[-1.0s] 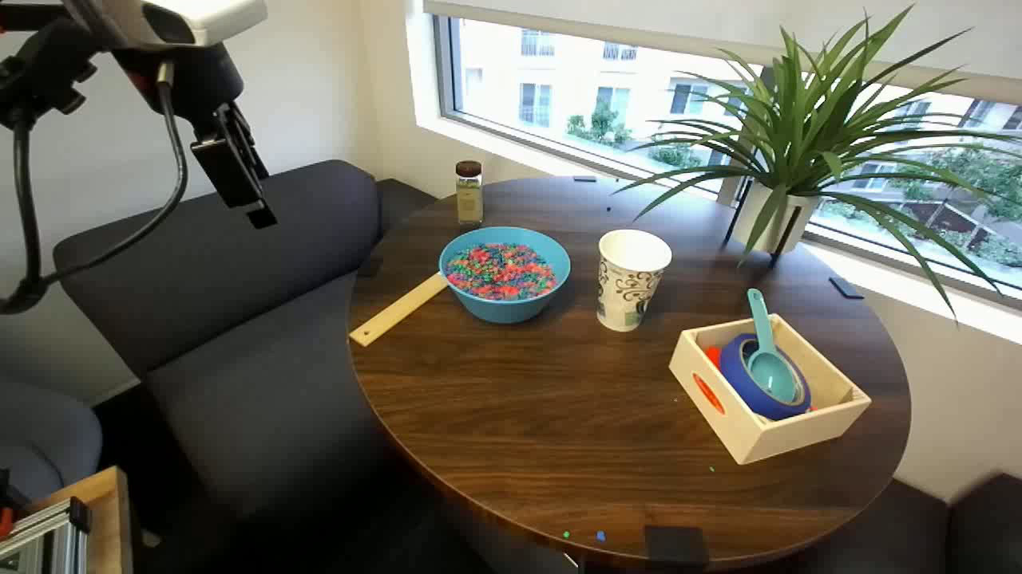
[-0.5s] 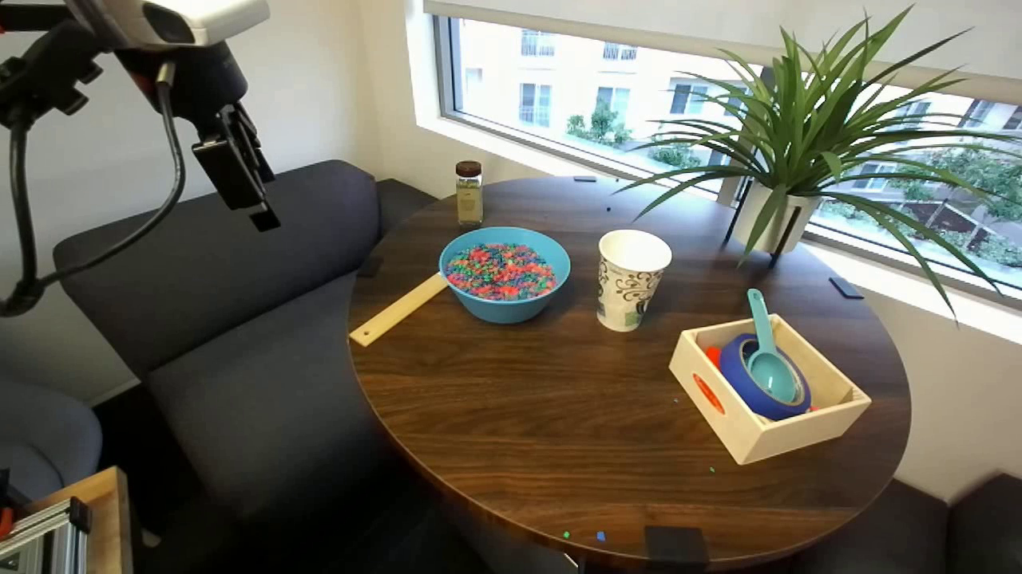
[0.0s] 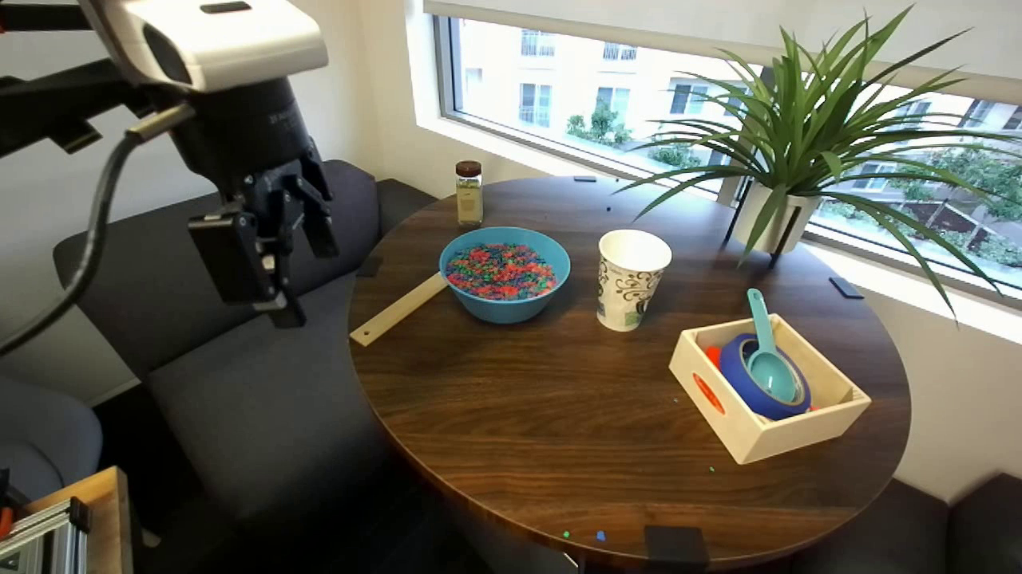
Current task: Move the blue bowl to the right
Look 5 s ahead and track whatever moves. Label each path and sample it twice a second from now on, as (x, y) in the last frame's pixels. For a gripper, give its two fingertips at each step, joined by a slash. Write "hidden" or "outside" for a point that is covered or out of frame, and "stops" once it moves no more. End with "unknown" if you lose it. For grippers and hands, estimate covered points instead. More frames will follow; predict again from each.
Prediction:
blue bowl of colorful pieces: (505, 274) (505, 274) (505, 274) (505, 274) (505, 274) (503, 273) (489, 277) (480, 312) (474, 368) (522, 404) (538, 394)
gripper: (296, 323)/(327, 260) (359, 356)/(402, 286) (424, 324)/(450, 254) (471, 333)/(480, 268) (491, 320)/(493, 279) (496, 314)/(496, 299) (483, 314)/(483, 302) (463, 352)/(467, 338) (439, 435)/(451, 418) (466, 473)/(472, 466) (498, 463)/(504, 457)

